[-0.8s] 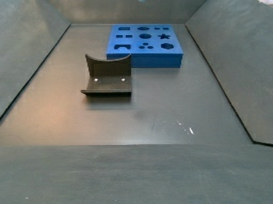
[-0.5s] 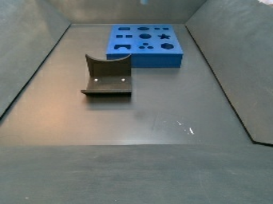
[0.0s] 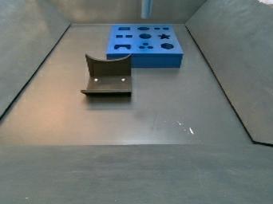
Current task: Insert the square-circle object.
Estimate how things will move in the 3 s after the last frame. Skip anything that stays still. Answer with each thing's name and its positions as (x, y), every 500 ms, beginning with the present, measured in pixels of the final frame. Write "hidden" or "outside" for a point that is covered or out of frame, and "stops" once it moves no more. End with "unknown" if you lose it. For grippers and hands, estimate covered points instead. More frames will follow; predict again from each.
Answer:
light blue square-circle peg: (146, 8) (147, 11) (152, 10) (157, 10) (160, 11) (162, 12) (164, 13)

